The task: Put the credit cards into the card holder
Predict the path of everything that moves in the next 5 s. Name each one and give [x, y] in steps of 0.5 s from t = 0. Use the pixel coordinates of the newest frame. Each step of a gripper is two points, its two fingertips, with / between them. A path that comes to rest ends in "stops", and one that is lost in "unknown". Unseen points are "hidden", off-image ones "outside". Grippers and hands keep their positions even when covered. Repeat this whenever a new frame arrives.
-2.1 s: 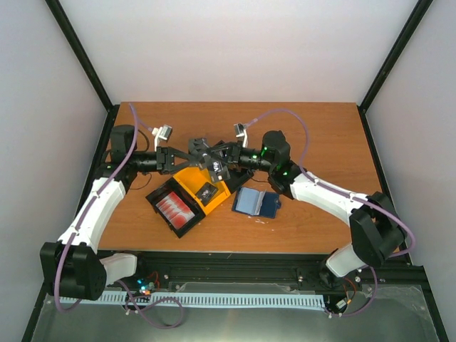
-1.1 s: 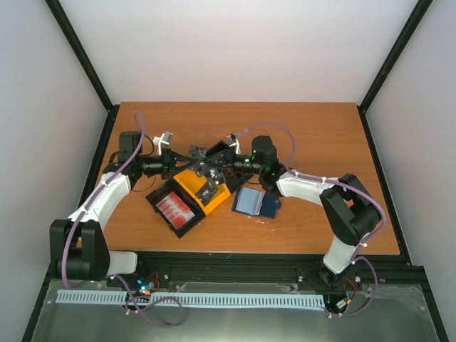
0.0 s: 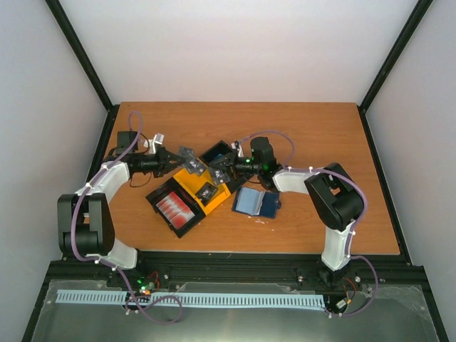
black VIP card: [219, 175] [225, 175] [230, 176] [235, 178] [241, 181] [237, 182] [235, 185] [234, 193] [240, 193] [254, 202] [257, 204]
black VIP card: [191, 162] [195, 172] [199, 183] [203, 189] [206, 191] [207, 192] [207, 192] [207, 192] [207, 192] hidden hidden
robot's left gripper: [183, 161]/[184, 161] [186, 170]/[187, 170] [194, 182]/[196, 181] [184, 181]/[194, 176] [182, 175]/[195, 168] [222, 181]/[229, 176] [231, 177]/[232, 177] [231, 186]/[231, 186] [228, 181]/[233, 180] [231, 202]/[238, 202] [223, 197]/[231, 198]
robot's right gripper: [210, 164]/[210, 165] [217, 163]/[217, 163] [221, 163]/[221, 163] [227, 164]/[228, 164] [235, 168]/[235, 169] [227, 163]/[227, 163] [223, 165]/[224, 167] [232, 183]/[233, 183] [240, 186]/[240, 186] [256, 195]/[256, 195] [260, 195]/[261, 195]

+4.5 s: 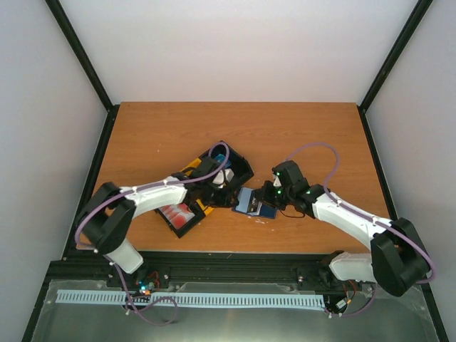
black and yellow three-bin card tray: [200, 189] [198, 186] [195, 182] stops
robot's left gripper: [232, 203]/[238, 203] [223, 197]/[230, 198] [219, 192]/[229, 193] [229, 195]/[239, 196] [230, 199]/[235, 200] stops
robot's right gripper: [256, 195]/[256, 195] [261, 195]/[261, 195] [263, 197]/[263, 198] [260, 198]/[260, 198] [259, 196]/[259, 196] [257, 195]/[257, 195] [254, 195]/[254, 195] [251, 193]/[253, 196] [246, 192]/[252, 197] [240, 192]/[247, 197] [248, 192]/[260, 200]

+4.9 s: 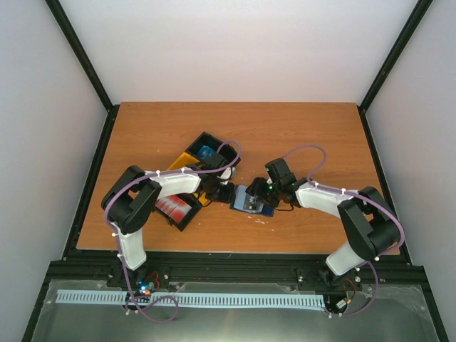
black VIP card: [252, 201] [249, 201] [246, 200] [246, 200] [246, 199] [247, 199] [247, 197] [247, 197] [249, 196] [257, 199] [261, 200]
robot's left gripper: [232, 200]/[235, 200] [232, 201]/[236, 201] [232, 201]/[236, 202] [228, 201]/[234, 202] [235, 196]/[241, 196] [238, 199]/[244, 198] [238, 198]/[244, 197] [238, 198]/[244, 197] [244, 198]/[248, 197] [250, 199]/[255, 198] [262, 200]/[268, 200]
robot's right gripper: [246, 191]/[258, 198] [245, 196]/[257, 202] [241, 193]/[252, 199] [246, 191]/[259, 195] [258, 201]/[265, 203] [258, 202]/[259, 202] [254, 205]/[255, 205] [253, 205]/[254, 205] [253, 204]/[254, 205] [268, 190]/[270, 190] [280, 187]/[283, 188]

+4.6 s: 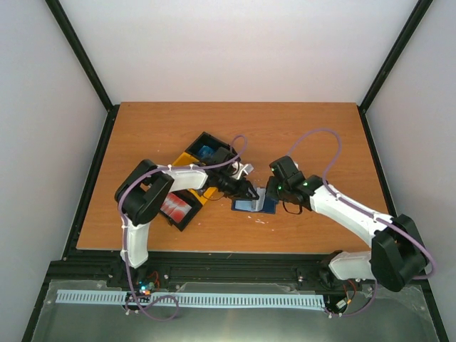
red and white card: [175, 206] [175, 206] [175, 206] [175, 206] [175, 206] [175, 206] [175, 206] [175, 206] [179, 206] [187, 206] [190, 207]
red and white card: [175, 206] [175, 206] [175, 206] [175, 206] [175, 206] [175, 206] [175, 206] [175, 206] [179, 206] [187, 206] [190, 207]
robot's left gripper: [254, 199]/[259, 198] [261, 200]/[268, 200] [258, 193]/[264, 194] [237, 185]/[247, 186] [201, 183]/[217, 183] [175, 205]/[190, 203] [174, 207]/[187, 205] [174, 207]/[188, 205] [180, 204]/[192, 203] [187, 205]/[198, 203] [192, 202]/[201, 200]
robot's right gripper: [272, 188]/[275, 189] [279, 187]/[283, 188] [273, 189]/[276, 190] [263, 202]/[272, 204] [259, 190]/[271, 191] [228, 202]/[239, 200] [210, 201]/[221, 198] [215, 195]/[225, 193] [215, 184]/[225, 182] [216, 193]/[226, 192] [215, 196]/[224, 196]

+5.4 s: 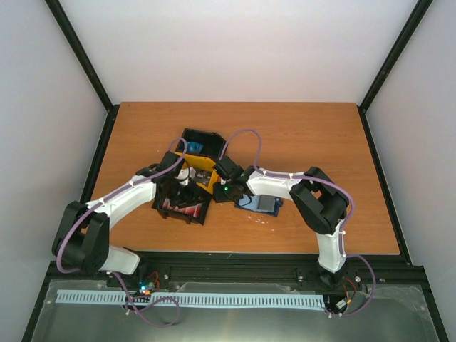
red and white card: [189, 207] [189, 207] [189, 207] [190, 206] [190, 205] [190, 205] [191, 203] [188, 196] [184, 179] [188, 164] [193, 157]
red and white card: [189, 207] [189, 207] [189, 207] [190, 206] [190, 205] [190, 205] [191, 203] [188, 196] [184, 179] [188, 164] [193, 157]
robot's left gripper: [197, 203]/[205, 201] [199, 208]/[205, 206] [198, 205]/[201, 205] [198, 205]/[199, 205] [197, 205]/[199, 205] [198, 205]/[198, 205] [196, 205]/[196, 205] [186, 197]/[186, 197] [180, 174]/[181, 173] [180, 160]/[180, 160] [182, 160]/[183, 159]
robot's right gripper: [213, 198]/[222, 197] [213, 198]/[222, 197] [213, 198]/[222, 197] [213, 198]/[222, 197] [213, 198]/[222, 197] [213, 198]/[222, 197] [213, 198]/[222, 197] [209, 191]/[221, 190] [187, 179]/[199, 178] [190, 166]/[193, 168] [197, 159]/[197, 159]

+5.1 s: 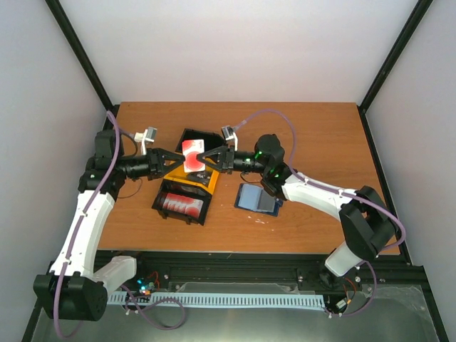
red and white card: [194, 156] [196, 155] [197, 157] [192, 161] [192, 171] [190, 176] [202, 172] [222, 171] [241, 177] hidden [274, 205]
red and white card: [194, 156] [196, 155] [197, 157] [192, 161] [191, 171] [186, 178] [178, 173] [184, 175] [215, 183] [245, 188] [253, 196]
robot's left gripper: [182, 161]/[184, 158] [185, 161]/[185, 158] [186, 163]/[186, 160] [187, 167]/[188, 165] [187, 175]/[187, 174] [182, 180]/[182, 180] [173, 175]/[173, 175] [179, 177]/[179, 177] [213, 186]/[213, 186] [244, 191]/[244, 191] [250, 196]/[251, 196]
robot's right gripper: [197, 158]/[198, 158] [199, 158]/[199, 158] [200, 160]/[200, 160] [195, 163]/[195, 163] [195, 172]/[195, 173] [192, 176]/[192, 177] [205, 171]/[205, 171] [222, 173]/[223, 173] [250, 181]/[250, 181] [280, 196]/[280, 196] [276, 200]/[277, 200]

